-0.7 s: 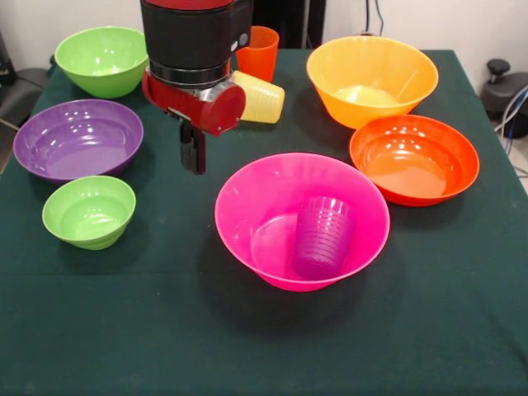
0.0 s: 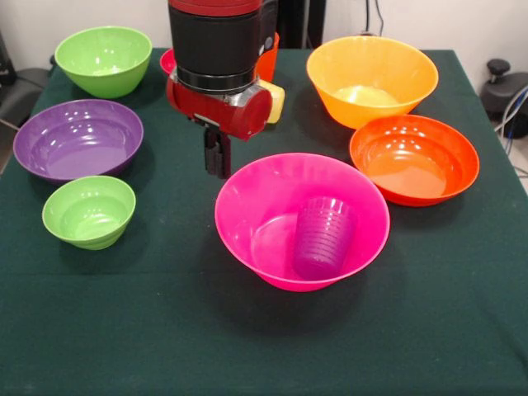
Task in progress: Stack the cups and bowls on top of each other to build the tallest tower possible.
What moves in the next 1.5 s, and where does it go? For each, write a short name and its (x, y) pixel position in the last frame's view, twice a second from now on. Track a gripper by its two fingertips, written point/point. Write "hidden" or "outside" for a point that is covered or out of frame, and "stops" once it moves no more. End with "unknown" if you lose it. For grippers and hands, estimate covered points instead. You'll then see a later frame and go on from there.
robot gripper: (212, 173)/(224, 177) (241, 165)/(254, 170) (264, 166)/(276, 171) (271, 172)/(284, 177)

